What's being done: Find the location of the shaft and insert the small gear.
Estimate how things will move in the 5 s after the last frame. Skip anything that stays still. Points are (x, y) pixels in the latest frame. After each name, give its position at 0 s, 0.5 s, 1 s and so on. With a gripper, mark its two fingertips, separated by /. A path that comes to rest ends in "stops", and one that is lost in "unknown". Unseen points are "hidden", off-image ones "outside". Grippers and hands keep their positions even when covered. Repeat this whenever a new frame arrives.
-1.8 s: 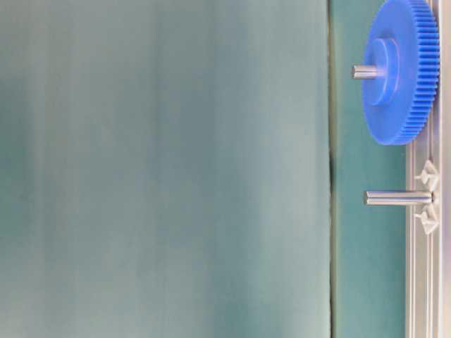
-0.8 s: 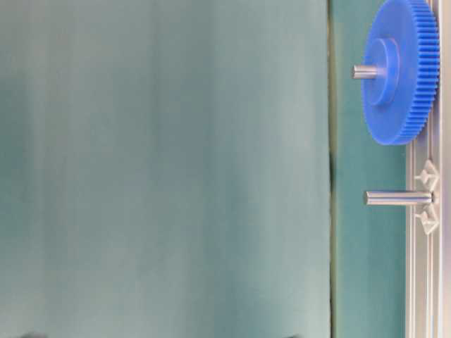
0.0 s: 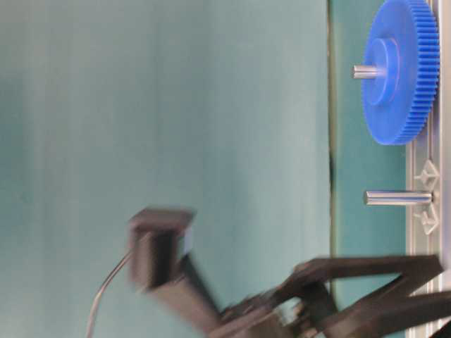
small blue gear: hidden hidden hidden hidden hidden hidden (385, 225) (359, 219) (327, 203) (365, 202) (364, 198)
black robot gripper: (442, 265)/(450, 301) outside outside outside outside outside (359, 223)/(379, 231) (337, 216)/(354, 225) (312, 201)/(323, 207) (355, 198)/(364, 204) (354, 194)/(362, 199)

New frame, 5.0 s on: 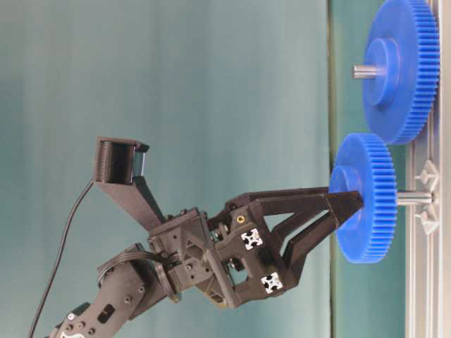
small blue gear: (364, 198) (367, 198) (368, 198) (391, 198) (397, 198) stops
black robot gripper: (354, 194)/(362, 199) (357, 194)/(366, 199) (358, 194)/(366, 199) (359, 199)/(364, 203) (349, 208)/(354, 211) (296, 223)/(307, 229) (245, 259)/(249, 275) (234, 273)/(235, 293) (232, 280)/(232, 304) (230, 288)/(230, 314) (232, 289)/(232, 315)

